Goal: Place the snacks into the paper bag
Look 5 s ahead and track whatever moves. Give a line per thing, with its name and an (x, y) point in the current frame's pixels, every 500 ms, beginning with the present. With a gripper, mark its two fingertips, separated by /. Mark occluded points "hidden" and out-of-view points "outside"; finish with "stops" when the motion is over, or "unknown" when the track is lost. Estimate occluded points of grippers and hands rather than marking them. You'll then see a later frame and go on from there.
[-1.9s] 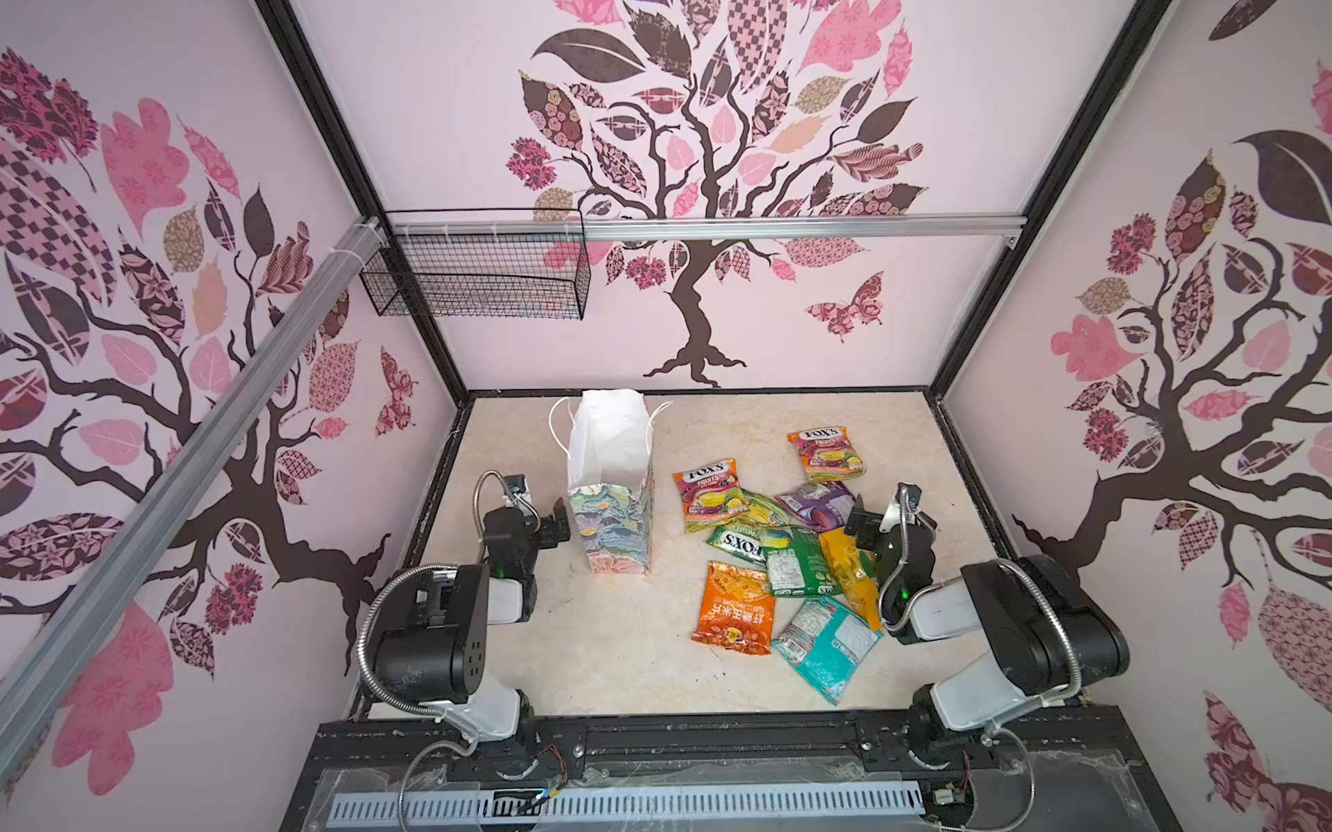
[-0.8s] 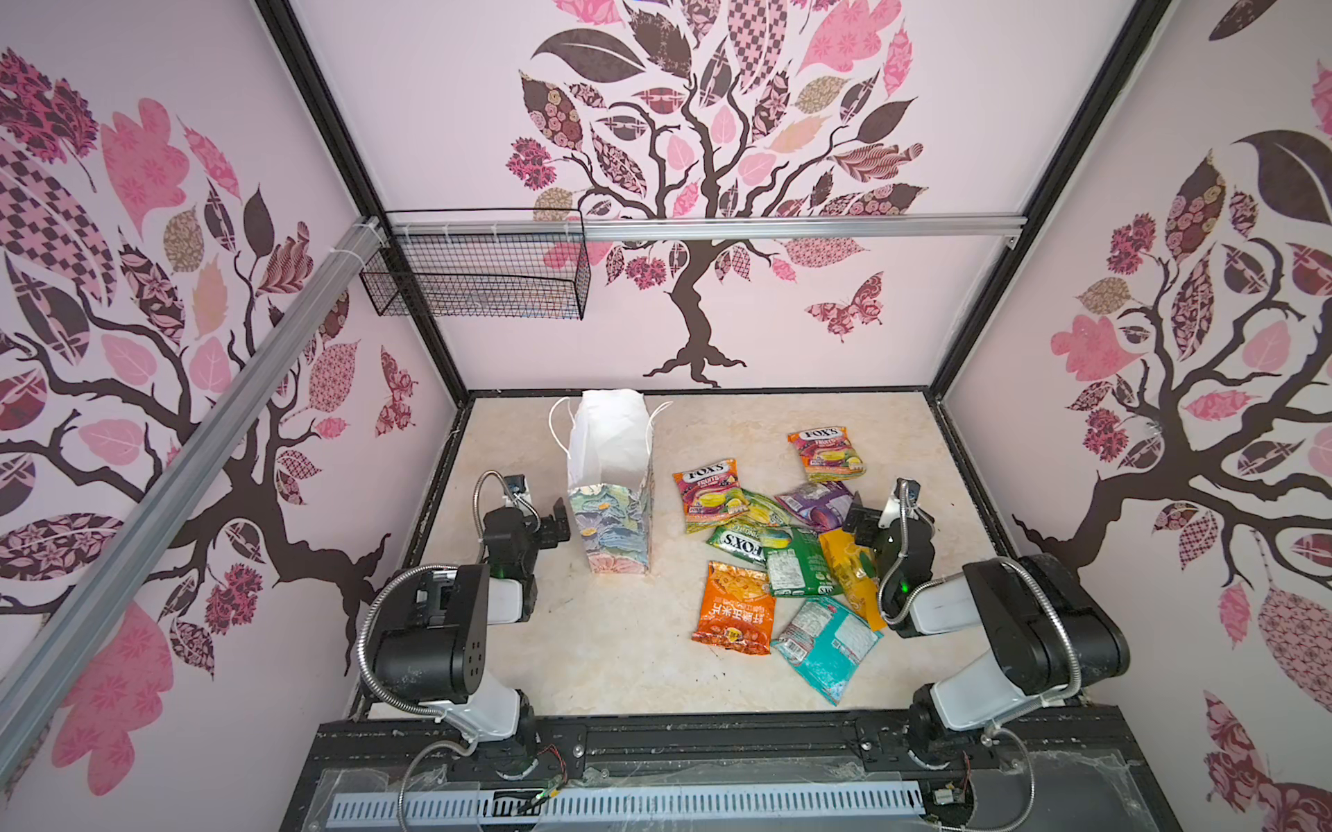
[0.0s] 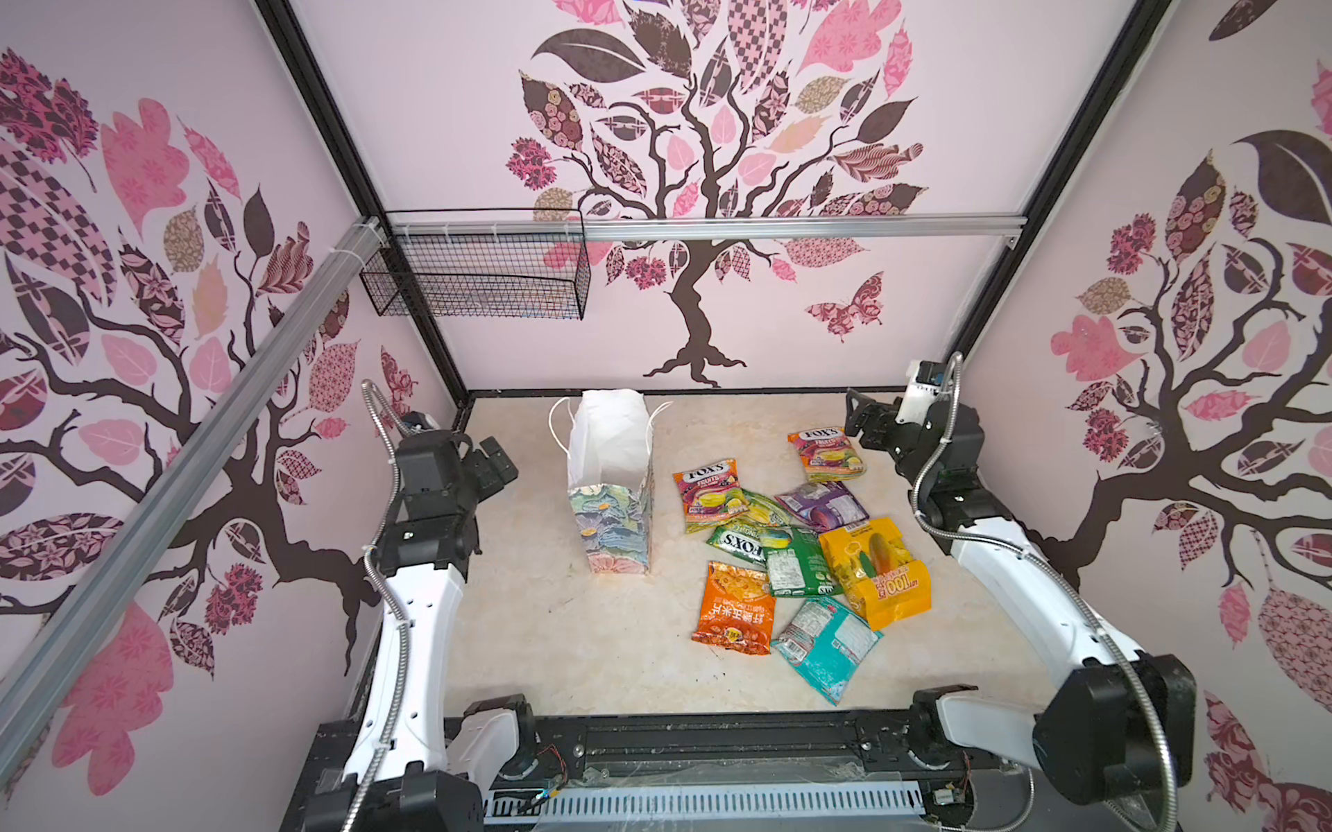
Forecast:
left gripper: (491, 439)/(514, 474) (547, 470)/(543, 510) (571, 474)/(560, 512) (583, 474)/(570, 512) (581, 470)/(570, 508) stops
right gripper: (849, 393)/(847, 431) (743, 549)/(766, 580) (764, 595)/(785, 619) (774, 622)/(793, 643) (768, 620)/(785, 643) (760, 618)/(774, 641) (758, 618)/(770, 640) (762, 619)/(770, 639) (764, 620)/(769, 634) (760, 604)/(765, 615) (756, 582)/(763, 596)

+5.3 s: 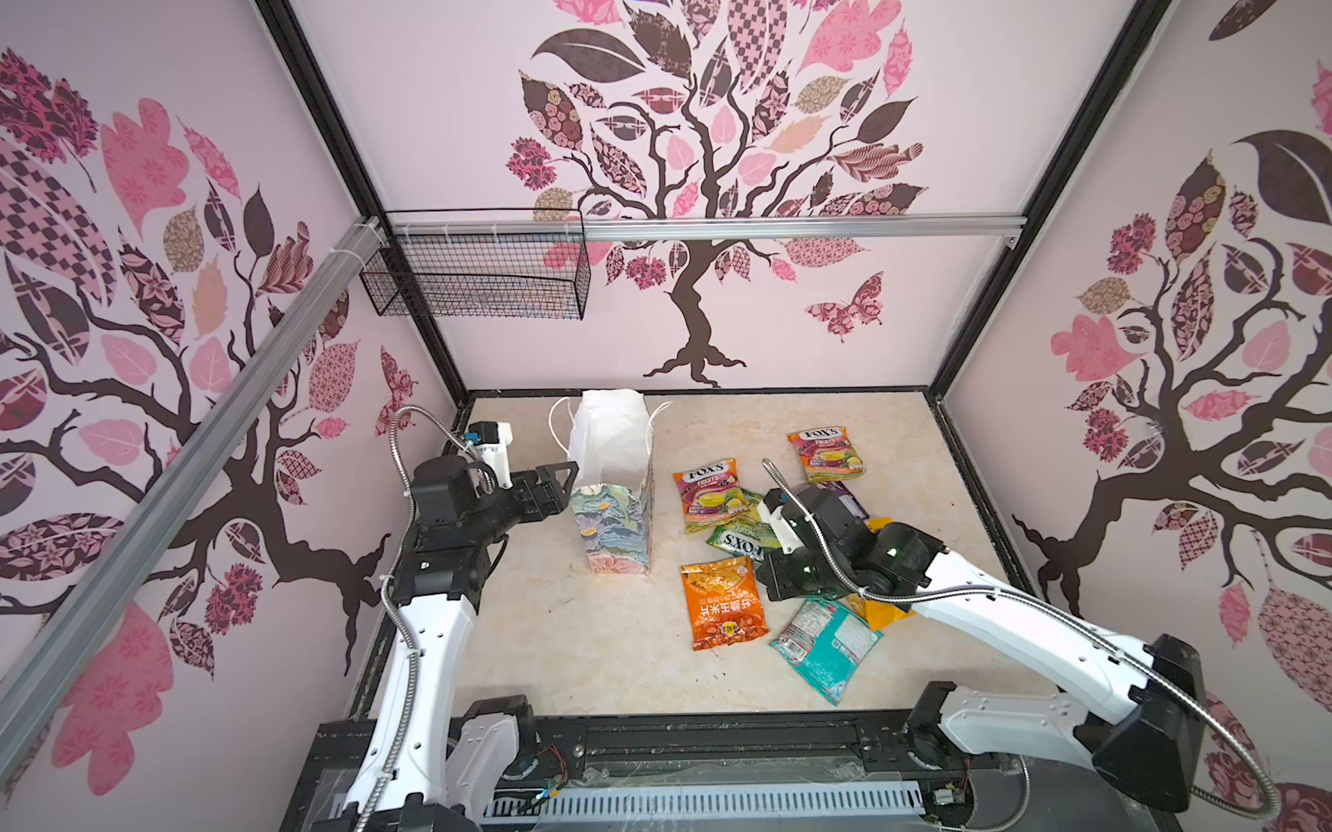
orange snack packet: (722, 603) (722, 603) (722, 603) (722, 603) (721, 603) (723, 592) (728, 574) (724, 526) (716, 449) (720, 389) (661, 386)
right gripper: (753, 570)/(764, 589) (758, 601)/(776, 626) (750, 612)/(769, 638) (741, 612)/(759, 636) (746, 613)/(756, 626) (748, 601)/(754, 609) (745, 582)/(751, 591) (744, 535)/(750, 543) (743, 464)/(747, 472) (745, 411)/(749, 419) (686, 409)/(691, 417)

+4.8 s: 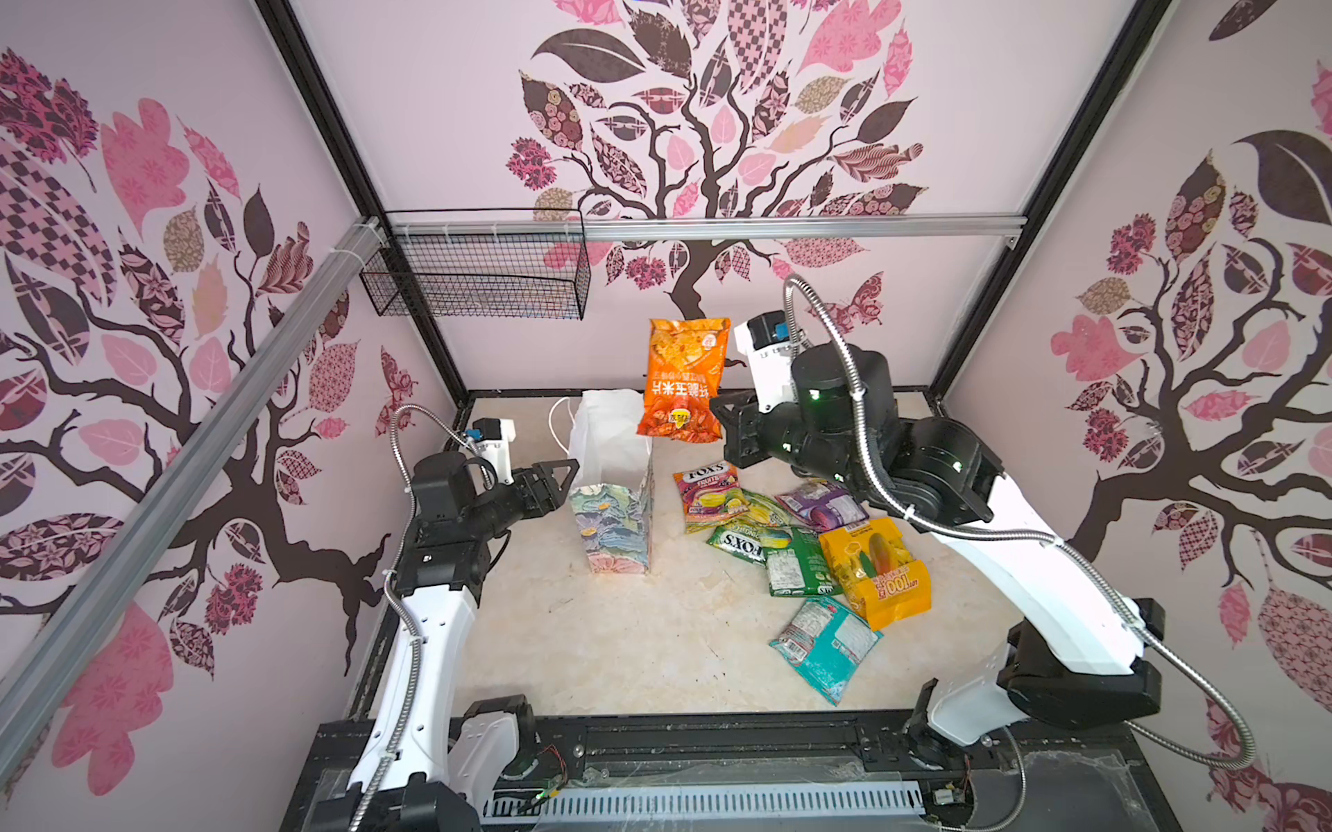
orange snack packet: (685, 381) (626, 395) (639, 408) (631, 431) hidden hidden hidden hidden hidden hidden hidden
right gripper: (710, 404)/(714, 412) (651, 416)/(656, 424) (639, 433)/(643, 441) (625, 457)/(631, 463) (617, 470)/(625, 477) (611, 470)/(628, 481) (606, 470)/(631, 485) (720, 485)/(743, 522) (777, 552)/(793, 583) (814, 603)/(824, 632) (813, 620)/(821, 649)

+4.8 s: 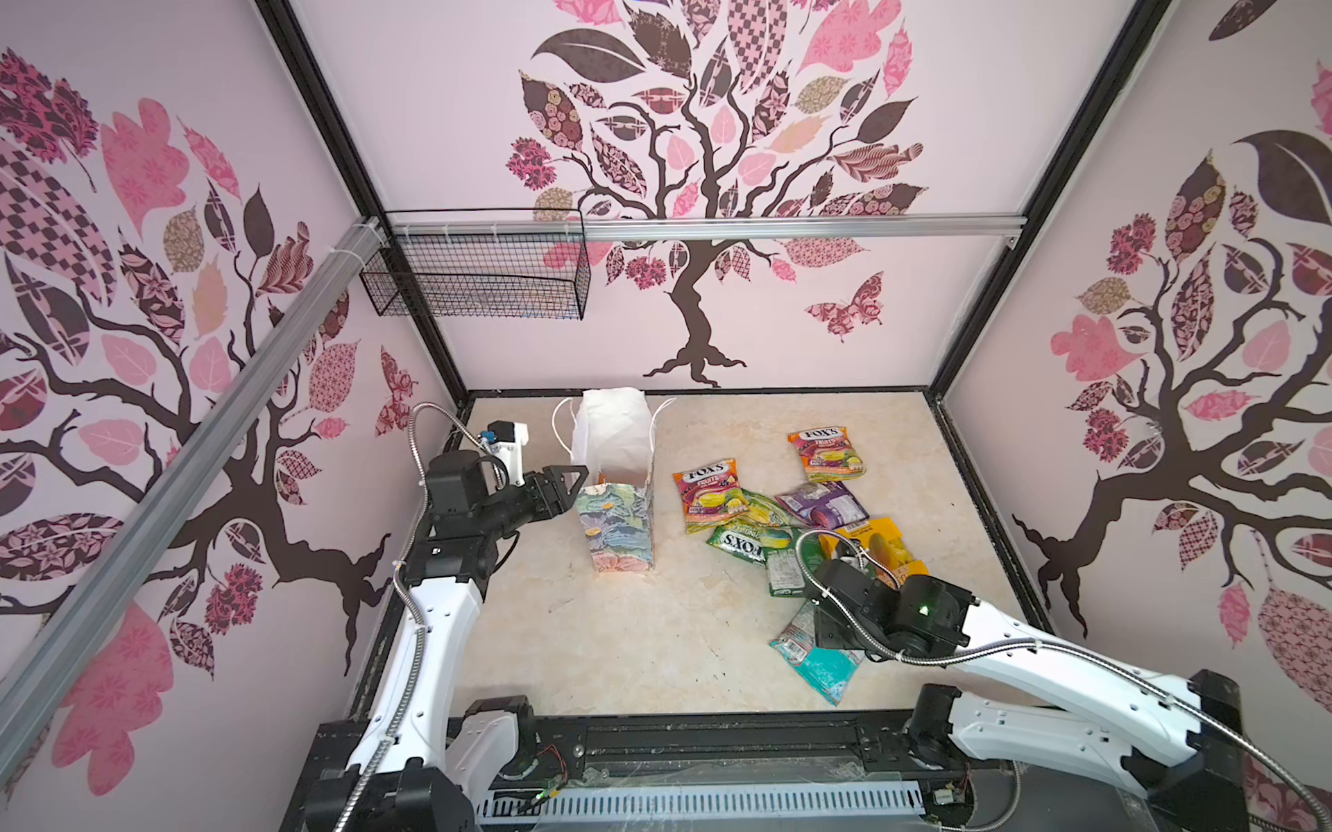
teal snack packet: (826, 645) (826, 645) (822, 643) (790, 630) (763, 621) (753, 620) (753, 620) (753, 620) (753, 620) (754, 619) (759, 608)
right gripper: (814, 616)/(822, 645) (811, 627)/(819, 656) (800, 633)/(806, 662) (756, 623)/(763, 650) (735, 615)/(746, 642) (780, 629)/(790, 657) (783, 645)/(795, 673) (774, 650)/(789, 676) (775, 651)/(786, 671) (782, 654)/(786, 662) (776, 629)/(781, 637)

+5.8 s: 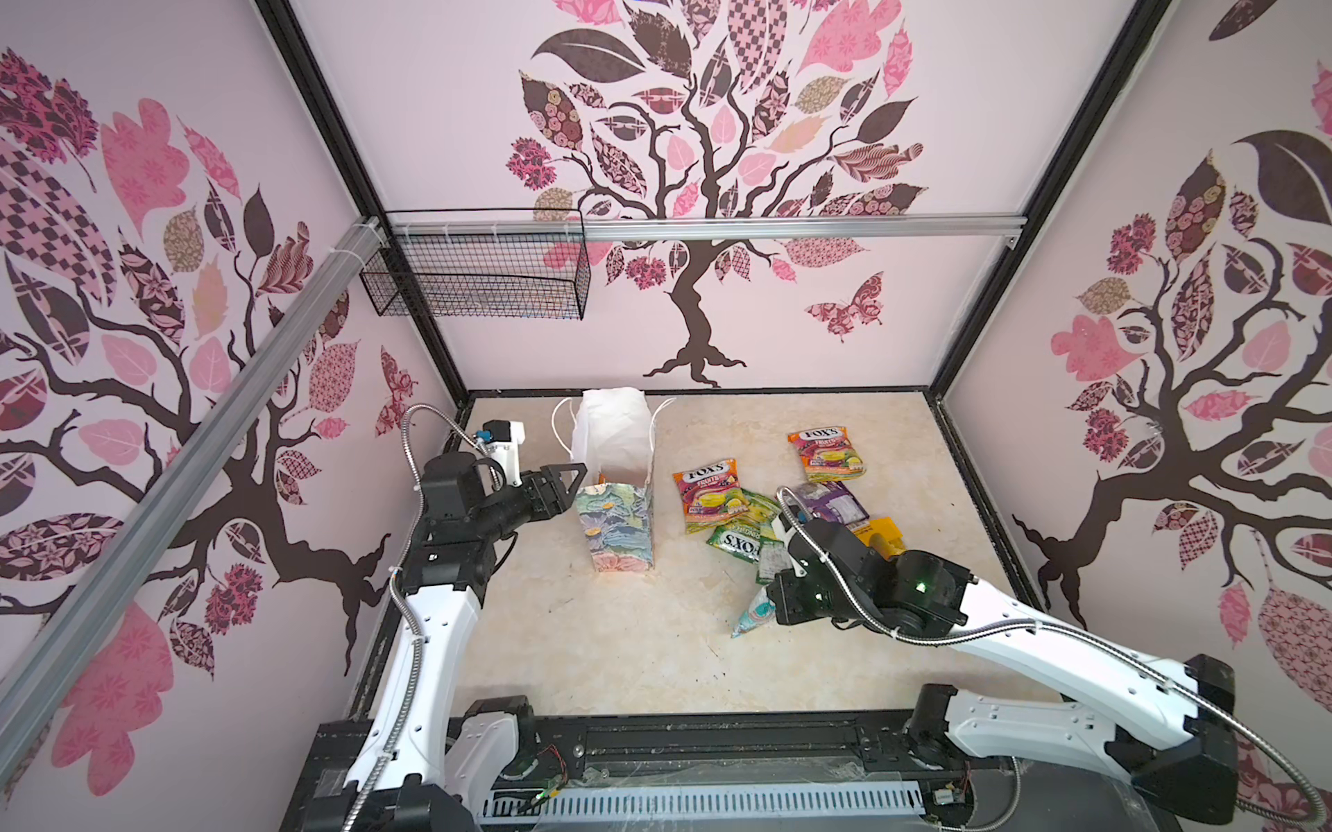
teal snack packet: (766, 591) (738, 569) (683, 526) (632, 487) (615, 465) (599, 443) (606, 444) (620, 450) (614, 468) (612, 476) (610, 485)
right gripper: (766, 591)/(772, 599) (736, 557)/(743, 565) (685, 504)/(691, 510) (635, 455)/(641, 461) (616, 430)/(622, 436) (597, 404)/(603, 411) (603, 406)/(609, 412) (616, 414)/(622, 421) (604, 439)/(610, 445) (599, 447)/(606, 453) (595, 451)/(606, 460)

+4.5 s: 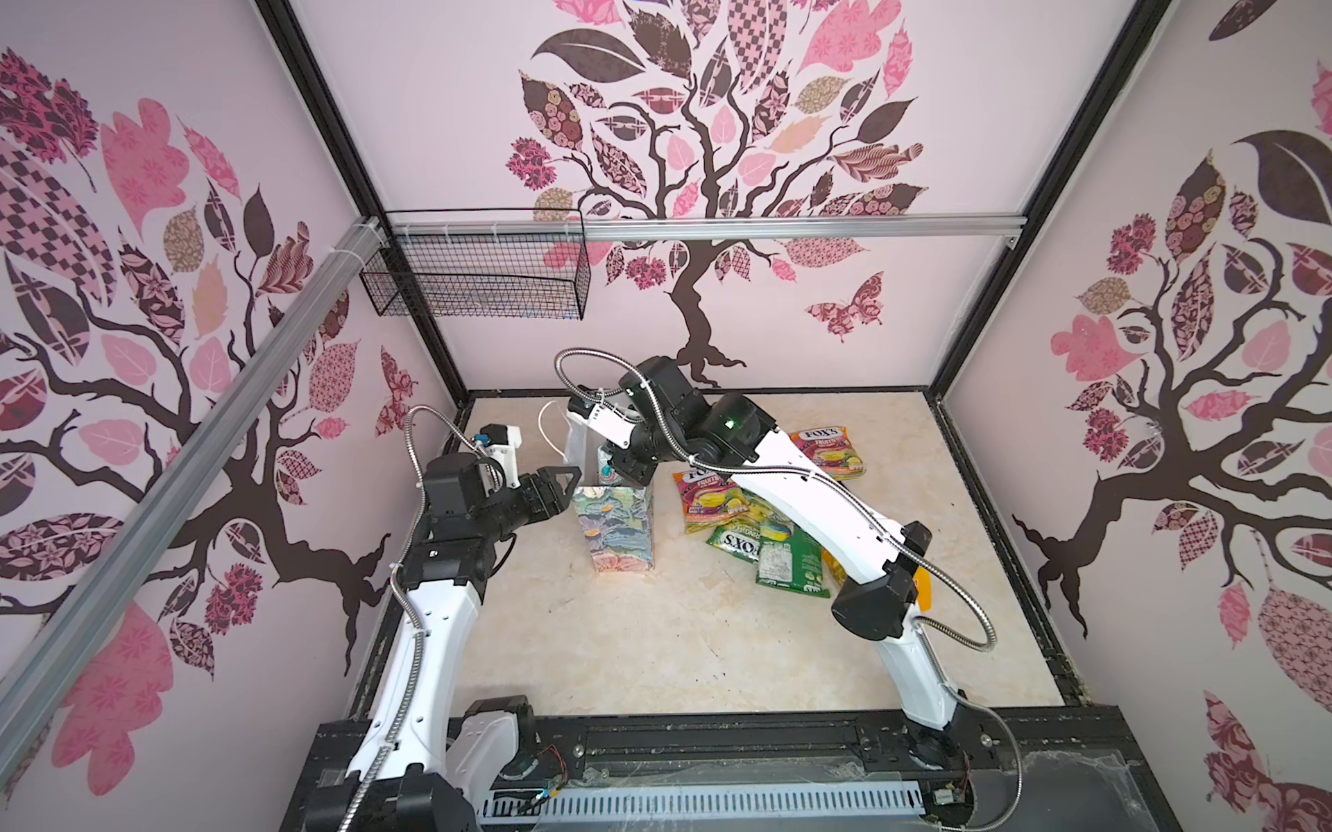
right gripper: (599, 447)/(606, 453) (595, 451)/(606, 460) (587, 452)/(629, 478) (610, 437)/(652, 468) (690, 462)/(724, 501) (778, 550)/(798, 589) (774, 547)/(788, 584) (764, 548)/(775, 580) (754, 555)/(763, 583) (745, 575)/(756, 599) (728, 603)/(743, 622)

